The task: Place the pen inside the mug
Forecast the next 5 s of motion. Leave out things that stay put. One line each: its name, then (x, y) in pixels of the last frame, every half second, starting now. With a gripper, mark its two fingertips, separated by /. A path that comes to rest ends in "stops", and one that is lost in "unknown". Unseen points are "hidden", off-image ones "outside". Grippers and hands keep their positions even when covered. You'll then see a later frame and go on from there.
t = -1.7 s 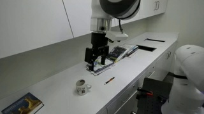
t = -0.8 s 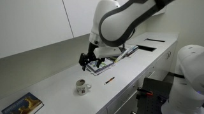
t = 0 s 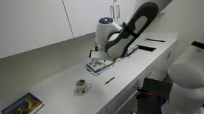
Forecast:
orange and black pen: (109, 81) (109, 81) (109, 81) (109, 81) (109, 81) (109, 81) (109, 81) (109, 81) (109, 81) (108, 80) (105, 79)
gripper: (104, 60)/(93, 60) (110, 62)/(100, 60) (117, 67)/(108, 66) (111, 72)/(103, 70) (110, 72)/(103, 69) (108, 72)/(102, 69) (111, 74)/(105, 70) (114, 78)/(109, 74) (113, 80)/(109, 78) (111, 79)/(110, 78) (107, 75)/(105, 74)

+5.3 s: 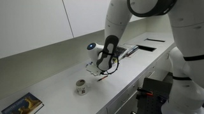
gripper: (103, 72)/(102, 72) (105, 74)/(100, 72) (107, 75)/(102, 72) (105, 75)/(102, 73) (105, 75)/(103, 73) (107, 76)/(105, 74) (107, 77)/(106, 75) (106, 76)/(106, 76) (106, 76)/(106, 75) (108, 78)/(105, 75) (106, 77)/(105, 76)

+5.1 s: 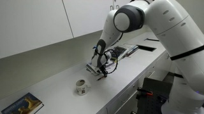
orange and black pen: (102, 78) (99, 74) (98, 71) hidden hidden hidden hidden hidden hidden hidden hidden
gripper: (106, 76)/(105, 76) (103, 72)/(102, 72) (100, 66)/(98, 66) (94, 60)/(92, 60) (86, 57)/(85, 57) (85, 62)/(84, 62) (85, 65)/(84, 65) (85, 67)/(83, 67) (85, 67)/(84, 67) (85, 72)/(84, 71) (89, 73)/(82, 71)

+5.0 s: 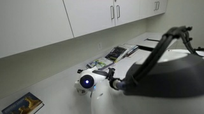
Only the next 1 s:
gripper: (89, 73)/(82, 71) (92, 68)/(84, 65) (97, 66)/(89, 63)

